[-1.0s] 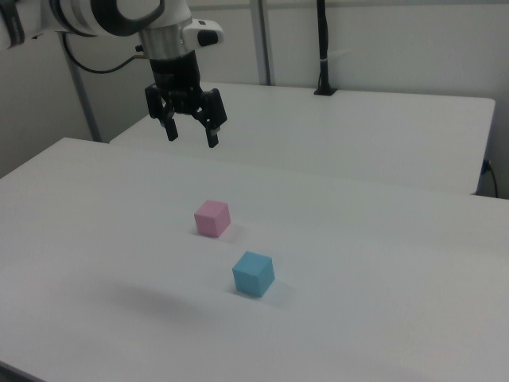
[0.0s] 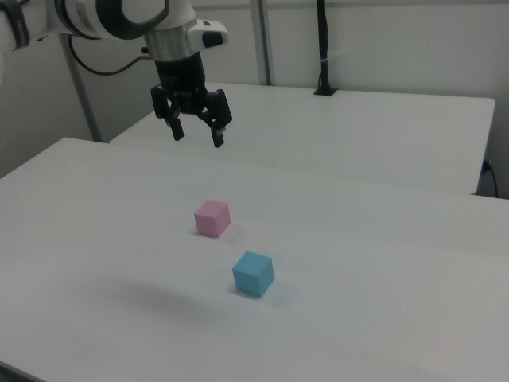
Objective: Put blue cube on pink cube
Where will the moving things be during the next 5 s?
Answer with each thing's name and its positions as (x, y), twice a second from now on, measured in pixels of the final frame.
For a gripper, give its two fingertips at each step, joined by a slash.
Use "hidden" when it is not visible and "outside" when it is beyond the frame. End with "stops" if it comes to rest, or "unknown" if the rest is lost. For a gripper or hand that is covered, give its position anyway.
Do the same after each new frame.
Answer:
black two-finger gripper: (179, 138)/(219, 146) (182, 138)/(223, 146) (186, 138)/(226, 146) (189, 138)/(230, 146) (187, 138)/(228, 146) (183, 138)/(224, 146) (175, 139)/(217, 147) (167, 141)/(208, 149) (160, 145)/(202, 153) (189, 188)/(229, 197) (217, 232)/(255, 240)

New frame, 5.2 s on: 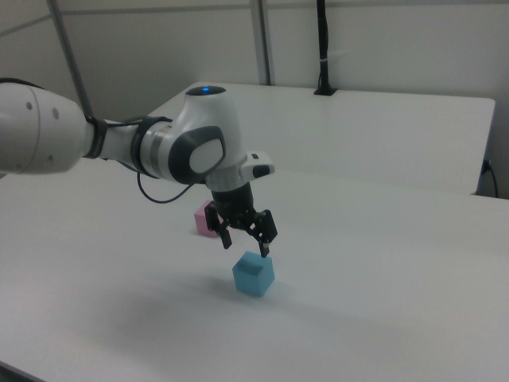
blue cube: (254, 274) (254, 271) (255, 269) (247, 253) (213, 196) (206, 189) (203, 189) (201, 190) (203, 192) (206, 194) (208, 196)
black two-finger gripper: (227, 247)/(265, 255) (231, 252)/(264, 261) (234, 257)/(263, 267) (229, 247)/(254, 258) (193, 190)/(220, 201) (187, 182)/(212, 194) (185, 183)/(208, 194) (184, 184)/(205, 194) (186, 186)/(207, 196) (184, 176)/(207, 185) (181, 162)/(205, 170)

